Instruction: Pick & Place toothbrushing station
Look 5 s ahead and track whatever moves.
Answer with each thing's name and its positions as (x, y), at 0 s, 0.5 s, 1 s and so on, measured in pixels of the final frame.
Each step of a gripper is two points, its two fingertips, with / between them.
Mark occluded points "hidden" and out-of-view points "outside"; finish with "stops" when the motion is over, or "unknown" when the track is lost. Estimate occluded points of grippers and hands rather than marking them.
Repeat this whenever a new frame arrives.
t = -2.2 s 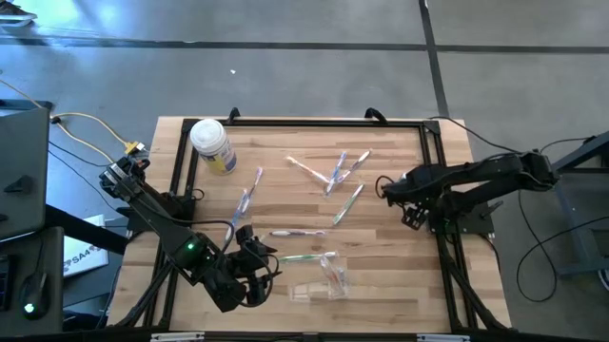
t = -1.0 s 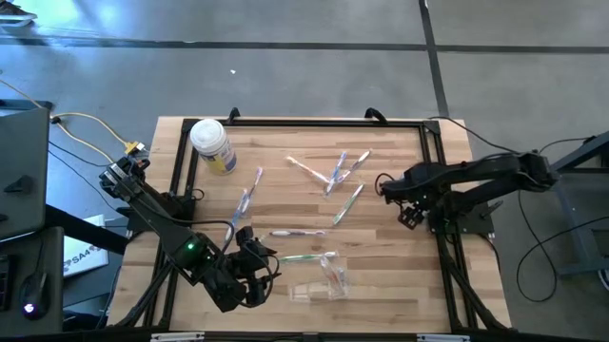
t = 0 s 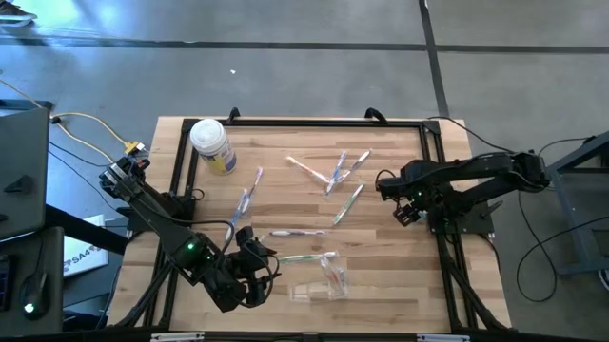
small teal mouthwash bottle: (421, 215) (421, 215) (421, 215) (421, 215) (421, 215) hidden hidden hidden hidden (402, 265) (379, 285)
robot's left gripper: (278, 253)/(282, 274) (278, 253)/(282, 273) (278, 253)/(282, 273) (276, 255)/(279, 276) (276, 255)/(278, 275) (275, 255)/(278, 276) (275, 255)/(278, 276) (275, 255)/(278, 276) (275, 255)/(278, 276) (283, 262)/(283, 284) (290, 271)/(288, 293)
robot's right gripper: (420, 216)/(432, 207) (420, 215)/(432, 207) (421, 213)/(434, 208) (420, 211)/(434, 207) (420, 213)/(434, 209) (419, 214)/(428, 212) (422, 212)/(427, 210) (429, 212)/(434, 210) (419, 229)/(424, 226) (416, 262)/(419, 258) (391, 302)/(391, 296)

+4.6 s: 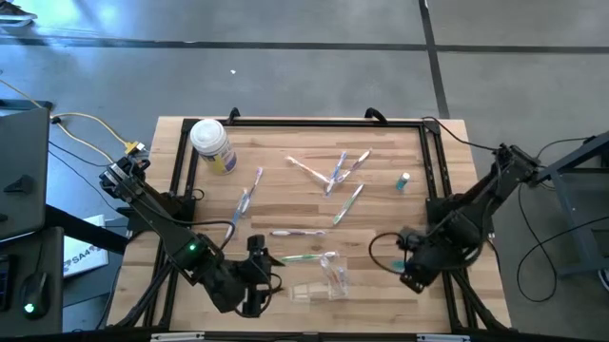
small teal mouthwash bottle: (402, 265) (374, 290) (346, 314) (328, 307) hidden hidden hidden hidden hidden hidden hidden
clear plastic organizer: (319, 287) (319, 287) (319, 287) (319, 287) (319, 287) (325, 286) (333, 285) hidden hidden hidden hidden
robot's left gripper: (287, 267)/(286, 289) (290, 272)/(288, 294) (284, 270)/(284, 292) (279, 267)/(281, 288) (269, 258)/(272, 279) stops
robot's right gripper: (410, 270)/(413, 265) (386, 307)/(384, 300) (356, 313)/(352, 307) (336, 294)/(332, 289) (328, 285)/(325, 280) (339, 280)/(336, 275) (349, 277)/(346, 272) (346, 280)/(343, 274) stops

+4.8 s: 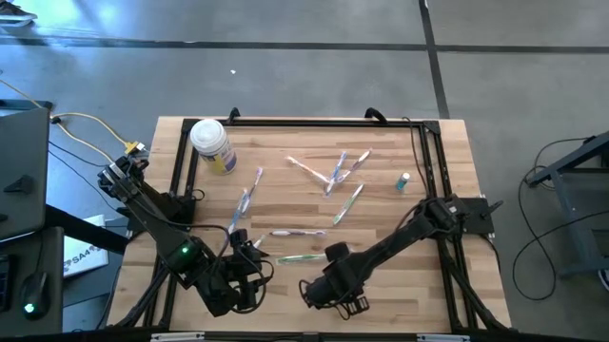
robot's left gripper: (270, 256)/(273, 277) (270, 258)/(273, 279) (268, 265)/(269, 286) (270, 256)/(275, 279) (273, 252)/(276, 277) (266, 258)/(270, 282) (229, 257)/(238, 278) (196, 255)/(212, 270) (187, 244)/(204, 259) stops
robot's right gripper: (350, 283)/(346, 272) (344, 292)/(340, 280) (372, 318)/(367, 305) (396, 307)/(395, 293) (402, 312)/(402, 298) (402, 314)/(403, 299) (394, 302)/(396, 289) stops

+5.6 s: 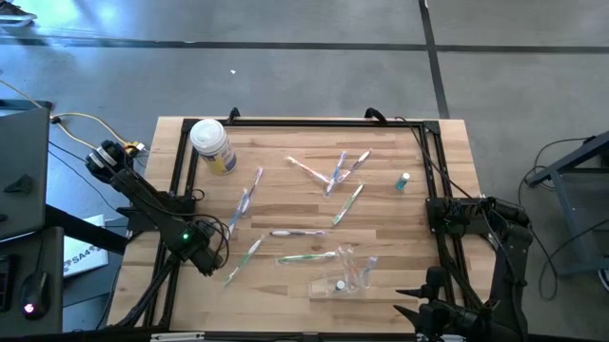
small teal mouthwash bottle: hidden hidden hidden hidden (293, 269) (313, 272) (331, 275) (338, 275) (338, 275) hidden hidden
robot's left gripper: (188, 247)/(204, 259) (192, 249)/(201, 255) (201, 256)/(204, 259) (211, 262)/(214, 266) (269, 262)/(271, 266) (319, 272)/(320, 277) (336, 278)/(337, 283) (337, 270)/(338, 275) (335, 270)/(336, 275) (326, 272)/(327, 277) (324, 274)/(325, 279)

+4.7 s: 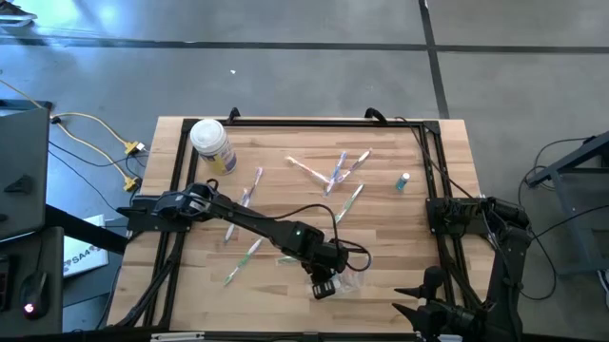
robot's left gripper: (325, 273)/(326, 278) (324, 272)/(326, 280) (326, 272)/(328, 281) (327, 272)/(329, 281) (326, 261)/(329, 271) (294, 262)/(297, 272) (276, 283)/(277, 294) stops
robot's right gripper: (393, 301)/(395, 288) (393, 301)/(395, 288) (393, 302)/(395, 289) (393, 302)/(395, 289) (393, 304)/(395, 292) (388, 287)/(393, 272) (382, 245)/(389, 230) (384, 177)/(395, 166) (398, 156)/(418, 146) (399, 172)/(416, 163) (395, 180)/(412, 172)

